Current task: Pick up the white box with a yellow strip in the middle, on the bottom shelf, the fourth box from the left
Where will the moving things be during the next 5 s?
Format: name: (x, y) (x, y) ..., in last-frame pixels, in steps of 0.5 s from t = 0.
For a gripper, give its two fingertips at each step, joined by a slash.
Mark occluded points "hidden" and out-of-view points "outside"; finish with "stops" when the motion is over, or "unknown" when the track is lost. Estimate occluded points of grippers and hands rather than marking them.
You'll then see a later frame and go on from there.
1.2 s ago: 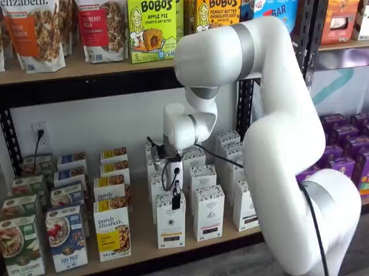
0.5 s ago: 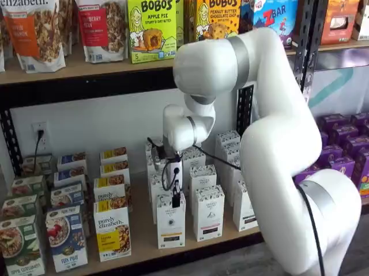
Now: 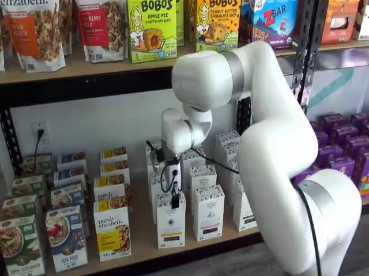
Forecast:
white box with yellow strip: (171, 220) (171, 220) (171, 220) (171, 220) (171, 221) (171, 222) (173, 224) (175, 226) (178, 226) (181, 223) (184, 214)
gripper: (175, 205)/(170, 189) (176, 209)/(171, 193) (176, 213)/(171, 196) (175, 213)/(170, 199) (175, 213)/(172, 201) (175, 212)/(172, 203) (177, 213)/(175, 205) (179, 216)/(176, 207) (183, 216)/(179, 206) (186, 212)/(183, 202) (190, 202)/(187, 191)

